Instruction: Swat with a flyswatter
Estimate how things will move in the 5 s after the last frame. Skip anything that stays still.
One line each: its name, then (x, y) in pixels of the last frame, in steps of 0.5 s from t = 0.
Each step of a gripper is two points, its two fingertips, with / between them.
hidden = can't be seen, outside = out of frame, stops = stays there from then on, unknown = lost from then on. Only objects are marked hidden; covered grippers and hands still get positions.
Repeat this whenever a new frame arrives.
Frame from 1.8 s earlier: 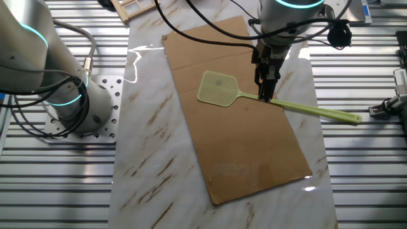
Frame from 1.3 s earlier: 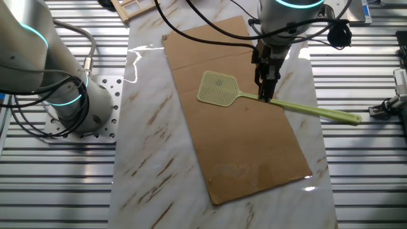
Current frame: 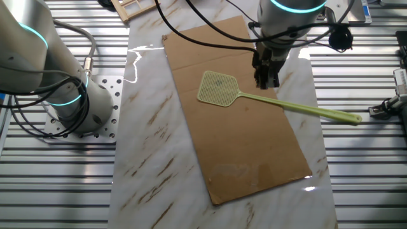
gripper: (259, 80)/(259, 86) (259, 83)/(259, 83) (259, 83)/(259, 83) (259, 83)/(259, 83) (259, 83)/(259, 83) (259, 83)/(259, 83) (259, 83)/(259, 83) (259, 83)/(259, 83) (268, 88)/(268, 88) (285, 98)/(285, 98) (295, 104)/(295, 104)

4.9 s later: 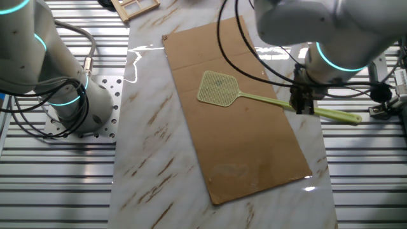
gripper: (294, 104)/(294, 104) (295, 104)/(295, 104) (296, 104)/(296, 104) (295, 103)/(295, 103) (299, 95)/(298, 104) (311, 95)/(309, 107) (313, 101)/(310, 113) (313, 103)/(311, 114) (313, 106)/(312, 112) stops

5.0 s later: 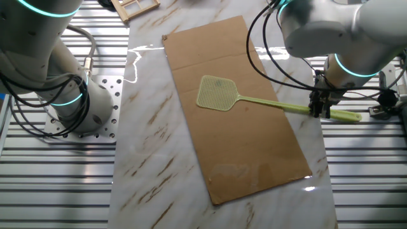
green plastic flyswatter: (275, 103) (272, 100) (270, 97) (270, 93) (269, 93) (266, 95) (262, 97) (261, 98) (262, 99) (262, 100) (263, 103)
gripper: (311, 109)/(311, 113) (309, 107)/(309, 111) (307, 102)/(306, 106) (306, 101)/(305, 105) (306, 101)/(305, 105) (299, 102)/(299, 106) (299, 103)/(299, 106) (299, 103)/(299, 106) (299, 103)/(299, 106) (299, 102)/(299, 106) (300, 109)/(300, 113)

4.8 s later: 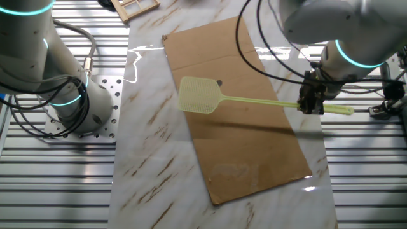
green plastic flyswatter: (263, 101) (262, 107) (260, 112) (263, 103) (267, 96) (268, 94) (275, 95) (279, 95) (280, 97) (280, 102) (282, 98)
gripper: (300, 105)/(300, 108) (299, 114)/(299, 118) (296, 119)/(296, 123) (299, 111)/(298, 115) (303, 105)/(303, 108) (304, 101)/(303, 104) (308, 102)/(307, 106) (315, 100)/(315, 104) stops

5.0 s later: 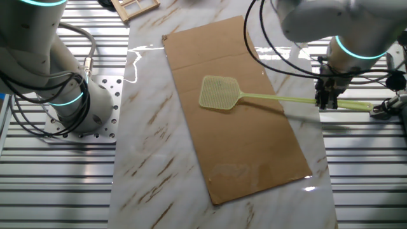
green plastic flyswatter: (282, 98) (284, 91) (286, 93) (288, 96) (288, 98) (287, 99) (286, 100) (281, 103) (273, 108) (270, 110) (270, 114)
gripper: (318, 101)/(318, 104) (321, 96)/(320, 100) (322, 99)/(322, 103) (323, 100)/(323, 103) (323, 101)/(324, 105) (324, 102)/(325, 106) (324, 107)/(324, 110) (317, 115)/(316, 119) (312, 118)/(312, 122) (309, 119)/(309, 123) (307, 122)/(306, 126)

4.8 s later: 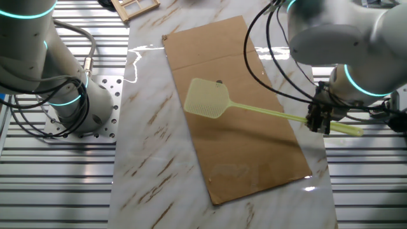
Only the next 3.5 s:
green plastic flyswatter: (270, 112) (269, 117) (268, 123) stops
gripper: (308, 120)/(308, 124) (308, 126)/(308, 129) (307, 128)/(307, 131) (307, 126)/(307, 132) (306, 121)/(306, 127) (306, 124)/(306, 124) (307, 125)/(307, 125) (310, 144)/(310, 144)

